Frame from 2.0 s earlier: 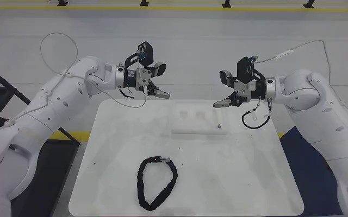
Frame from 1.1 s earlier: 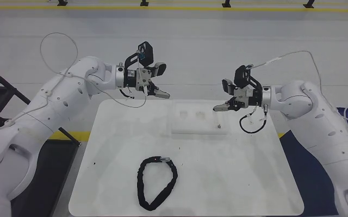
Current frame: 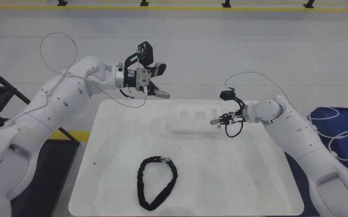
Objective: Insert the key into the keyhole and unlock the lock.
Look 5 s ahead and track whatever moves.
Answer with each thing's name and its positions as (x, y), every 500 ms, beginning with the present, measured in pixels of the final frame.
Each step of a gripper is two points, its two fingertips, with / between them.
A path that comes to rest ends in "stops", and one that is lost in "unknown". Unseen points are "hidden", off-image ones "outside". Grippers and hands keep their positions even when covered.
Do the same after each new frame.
small metal key: (219, 126) (219, 126) (219, 126) (219, 126) (219, 126) (219, 126) (218, 124) (218, 117) (217, 116) (226, 113) (228, 112)
robot's right gripper: (209, 123)/(227, 118) (206, 122)/(226, 121) (204, 124)/(225, 120) (204, 128)/(229, 124) (211, 127)/(222, 126) (212, 127)/(219, 127) (217, 125)/(217, 125) (215, 118)/(215, 118) (214, 116)/(214, 116) (226, 115)/(226, 115) (227, 113)/(227, 113)

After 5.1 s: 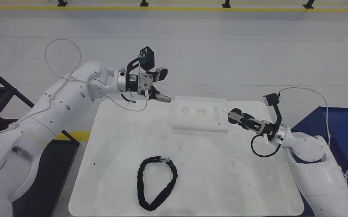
small metal key: (228, 112) (228, 112) (228, 112) (228, 112) (228, 112) (228, 112) (228, 112) (228, 112) (228, 114) (226, 122) (224, 129)
black chain lock: (157, 182) (157, 182) (157, 182) (157, 182) (157, 182) (157, 182) (157, 182) (157, 182) (158, 177) (168, 162) (178, 146)
robot's left gripper: (166, 71)/(170, 101) (165, 99)/(166, 128) (167, 123)/(167, 150) (165, 129)/(166, 155) (167, 130)/(166, 157) (163, 146)/(155, 176) (165, 146)/(158, 175) (166, 155)/(163, 167) (166, 154)/(166, 155) (175, 142)/(175, 143) (184, 131)/(184, 132)
robot's right gripper: (227, 113)/(227, 113) (227, 113)/(227, 113) (227, 113)/(227, 113) (227, 113)/(227, 113) (227, 113)/(227, 113) (227, 113)/(227, 113) (227, 113)/(227, 113) (227, 113)/(227, 113) (227, 113)/(227, 113) (223, 118)/(223, 118) (222, 130)/(222, 129)

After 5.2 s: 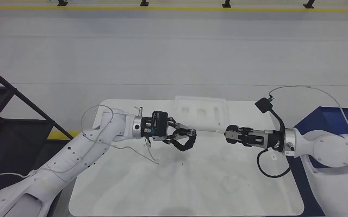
small metal key: (223, 132) (224, 132) (222, 138) (220, 142) (219, 142) (219, 141) (219, 141) (218, 140) (217, 138) stops
black chain lock: (182, 139) (184, 139) (188, 142) (194, 145) (198, 147) stops
robot's left gripper: (190, 131)/(190, 132) (194, 130)/(194, 132) (195, 132)/(195, 133) (204, 133)/(204, 134) (207, 134)/(207, 135) stops
robot's right gripper: (222, 134)/(222, 134) (223, 134)/(223, 134) (221, 139)/(221, 139) (218, 143)/(218, 143) (215, 145)/(215, 145) (215, 143)/(215, 143) (215, 143)/(216, 142) (214, 142)/(214, 142) (213, 140)/(213, 140) (211, 140)/(211, 140) (202, 142)/(216, 132)

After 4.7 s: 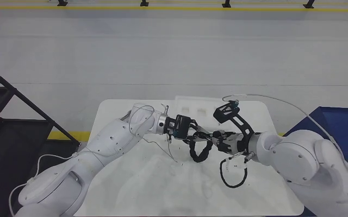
small metal key: (214, 137) (215, 137) (211, 136) (207, 136) (206, 137) (206, 138) (206, 139) (208, 138) (207, 139) (198, 143) (195, 148)
black chain lock: (201, 146) (199, 146) (194, 146) (190, 146) (189, 147) (189, 148) (189, 149) (191, 150) (196, 154) (191, 155) (188, 156)
robot's left gripper: (210, 135)/(210, 136) (207, 133)/(207, 134) (202, 137)/(202, 138) (199, 133)/(199, 134) (199, 136)/(198, 137) (198, 138)/(198, 139) (198, 137)/(198, 139) (200, 139)/(200, 140) (199, 138)/(198, 139) (188, 137)/(188, 138) (185, 146)/(185, 149)
robot's right gripper: (210, 140)/(210, 140) (203, 153)/(223, 127) (204, 164)/(221, 125) (208, 162)/(220, 121) (211, 163)/(209, 121) (208, 145)/(208, 135) (206, 143)/(206, 137) (206, 138)/(206, 138) (205, 141)/(206, 139) (207, 159)/(218, 124) (208, 159)/(219, 125)

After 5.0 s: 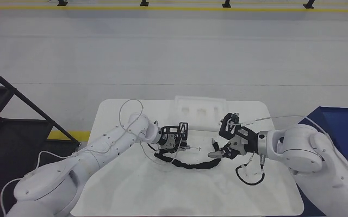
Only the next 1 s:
robot's left gripper: (185, 146)/(185, 149) (189, 108)/(188, 138) (182, 72)/(183, 105)
robot's right gripper: (208, 159)/(219, 125) (211, 147)/(218, 114) (216, 115)/(221, 83)

